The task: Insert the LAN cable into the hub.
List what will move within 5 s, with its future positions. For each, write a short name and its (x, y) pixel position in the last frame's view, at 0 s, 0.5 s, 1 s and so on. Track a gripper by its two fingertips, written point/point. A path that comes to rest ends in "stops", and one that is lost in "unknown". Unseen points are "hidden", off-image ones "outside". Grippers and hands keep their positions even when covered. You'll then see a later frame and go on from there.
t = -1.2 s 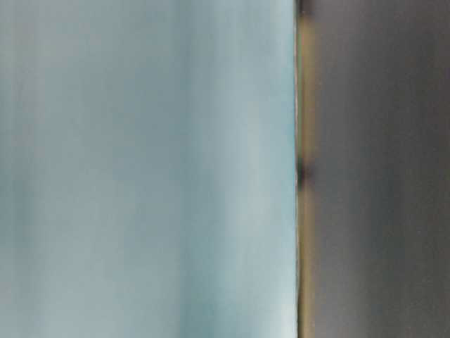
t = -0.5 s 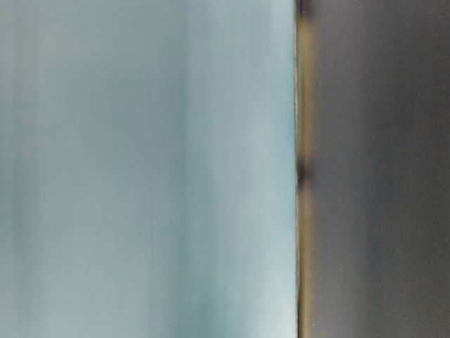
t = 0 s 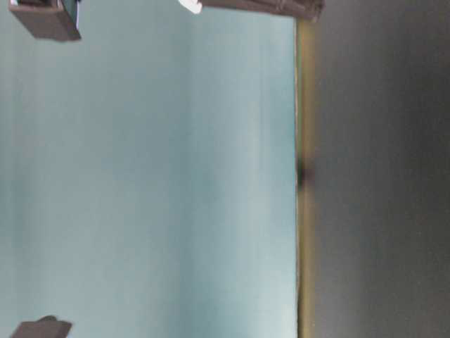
grey USB hub: hidden hidden hidden hidden hidden hidden hidden (382, 320) (377, 311) (368, 296) (362, 285)
left gripper: outside outside outside outside (441, 298)/(444, 326) (419, 298)/(428, 323) (397, 297)/(412, 319) (384, 298)/(404, 318) (379, 289)/(399, 309) (371, 273)/(391, 295) (367, 263)/(386, 285)
right gripper: (316, 18)/(324, 4) (303, 41)/(312, 27) (299, 46)/(307, 33) (304, 42)/(313, 29) (327, 50)/(335, 37) (374, 79)/(379, 64) (422, 107)/(424, 91) (449, 122)/(449, 110) (435, 127)/(444, 120) (417, 138)/(436, 129) (420, 139)/(439, 130)

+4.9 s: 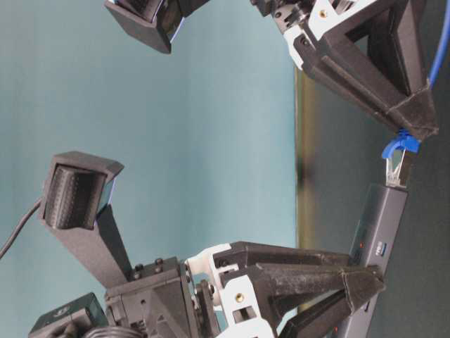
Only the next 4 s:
grey USB hub: (361, 286) (366, 284) (370, 280) (374, 276) (382, 277) (404, 292) (423, 304) (432, 303) (441, 303)
blue LAN cable: (420, 111) (425, 111) (429, 117) (434, 123) (437, 128) (436, 129) (435, 133) (439, 146) (443, 158)
left gripper: (366, 263)/(385, 285) (370, 261)/(390, 284) (375, 256)/(395, 278) (379, 251)/(399, 273) (387, 249)/(407, 272) (405, 262)/(427, 286) (420, 271)/(442, 296) (428, 269)/(446, 292) (436, 266)/(449, 289)
right gripper: (419, 139)/(438, 131) (425, 137)/(444, 127) (430, 140)/(446, 131) (436, 143)/(448, 134) (438, 144)/(449, 135) (426, 137)/(449, 130) (418, 131)/(449, 127) outside outside

